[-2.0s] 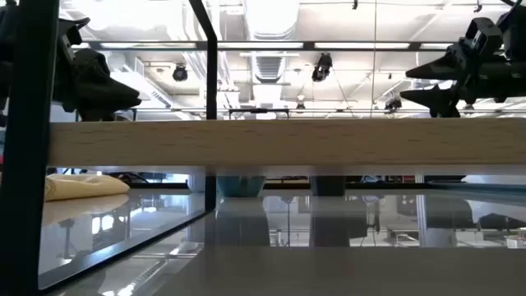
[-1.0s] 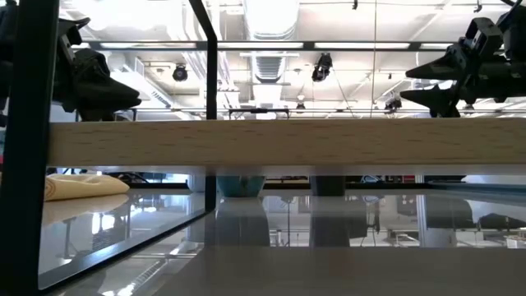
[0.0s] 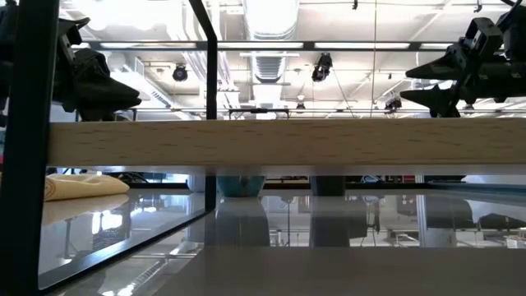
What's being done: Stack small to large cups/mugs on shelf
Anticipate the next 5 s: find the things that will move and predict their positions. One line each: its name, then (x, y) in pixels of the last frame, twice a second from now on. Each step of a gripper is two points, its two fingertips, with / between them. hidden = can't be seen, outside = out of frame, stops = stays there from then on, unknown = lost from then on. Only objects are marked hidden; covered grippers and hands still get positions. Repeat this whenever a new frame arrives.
robot's right gripper: (401, 85)/(396, 102) (401, 85)/(396, 102) (401, 85)/(396, 102) (401, 85)/(396, 102) (401, 85)/(396, 102) (404, 55)/(398, 76) (421, 18)/(410, 38) (381, 28)/(383, 46) (340, 102)/(351, 111) (328, 125)/(340, 130) (331, 150)/(341, 152)

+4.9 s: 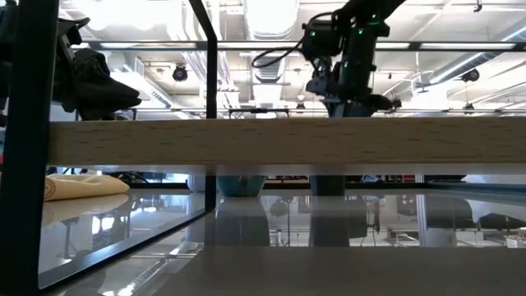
dark blue cup: (328, 160) (339, 154) (410, 94) (496, 43) hidden hidden hidden hidden hidden hidden hidden
robot's left gripper: (136, 105)/(135, 101) (136, 105)/(135, 101) (136, 105)/(135, 101) (136, 105)/(135, 101) (136, 105)/(135, 101) (136, 105)/(135, 101) (136, 105)/(135, 101) (140, 103)/(139, 99) (144, 31)/(143, 26) (173, 74)/(175, 70) (219, 108)/(222, 105)
robot's right gripper: (330, 145)/(342, 147) (345, 143)/(345, 143) (397, 84)/(397, 84) (492, 45)/(492, 45) outside outside outside outside outside (420, 20)/(431, 29) (414, 36)/(427, 43)

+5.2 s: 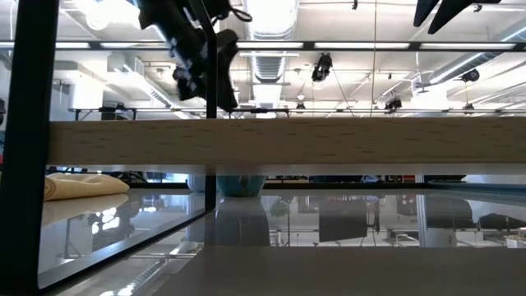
teal glazed mug: (241, 164) (241, 164) (241, 164) (243, 162) (255, 149) (265, 143) (268, 163) (267, 164) (275, 137) (288, 91) (317, 30)
robot's left gripper: (232, 109)/(236, 105) (229, 121)/(233, 117) (228, 139)/(232, 136) (246, 136)/(246, 136) (260, 102)/(260, 102) (262, 115)/(262, 115) (263, 135)/(264, 135) (258, 143)/(260, 141) (260, 143)/(261, 143) (280, 84)/(280, 83) (301, 29)/(302, 28)
robot's right gripper: (414, 36)/(427, 43) (414, 37)/(426, 43) (417, 49)/(429, 54) (423, 49)/(434, 53) (433, 54)/(444, 58) (431, 56)/(441, 60) (433, 56)/(442, 60) (431, 56)/(441, 59) (432, 56)/(441, 59) (432, 56)/(441, 59) (449, 57)/(458, 62)

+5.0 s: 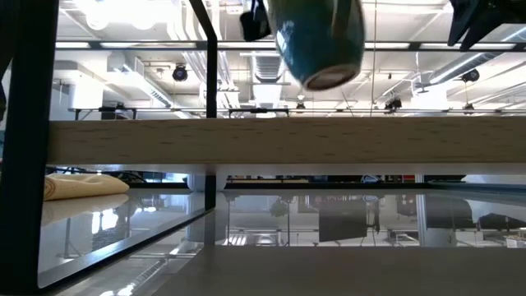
teal glazed mug: (317, 30) (413, 0) (444, 10) (439, 22) (437, 27) (449, 27) (453, 32) stops
robot's left gripper: (301, 29)/(302, 28) outside outside (376, 17)/(378, 15) (368, 40)/(369, 37) (389, 21)/(397, 8) (384, 35)/(392, 23) (366, 21)/(372, 9) outside outside outside
robot's right gripper: (449, 57)/(458, 62) (452, 64)/(458, 73) (447, 19)/(449, 32) (433, 6)/(433, 14) (432, 0)/(431, 8) outside/(448, 2) outside/(455, 1) outside/(464, 8) outside (448, 3)/(442, 28) (436, 25)/(429, 55)

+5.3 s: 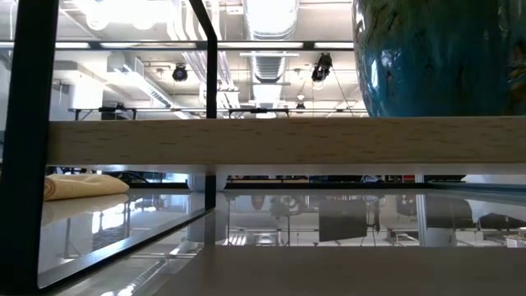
teal glazed mug: (450, 35) (470, 18) (490, 12) (510, 21) (502, 9) (519, 15) (523, 21) (521, 30) stops
robot's right gripper: (420, 39)/(414, 61) (423, 50)/(422, 54) (463, 35)/(463, 40) (487, 36)/(486, 41) (499, 25)/(500, 30) (510, 24)/(510, 29) (514, 26)/(514, 32) (513, 18)/(512, 33) (516, 34)/(514, 46) (521, 31)/(519, 41) (501, 38)/(500, 47)

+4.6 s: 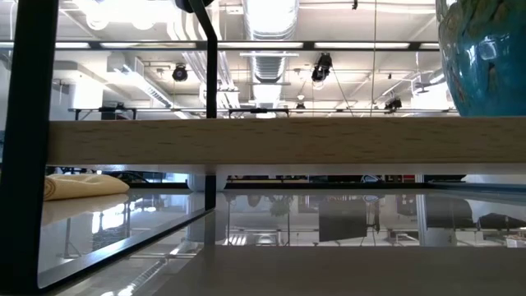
teal glazed mug: (521, 31) (520, 31) (507, 31) (497, 31) (494, 31) (492, 31) stops
robot's right gripper: (519, 29)/(517, 39) (495, 39)/(495, 47) (476, 44)/(476, 49) (466, 37)/(466, 43) (473, 31)/(471, 46) (470, 28)/(468, 47) (463, 32)/(459, 46) (457, 33)/(454, 43) (454, 29)/(447, 49) outside/(414, 16) outside/(406, 6)

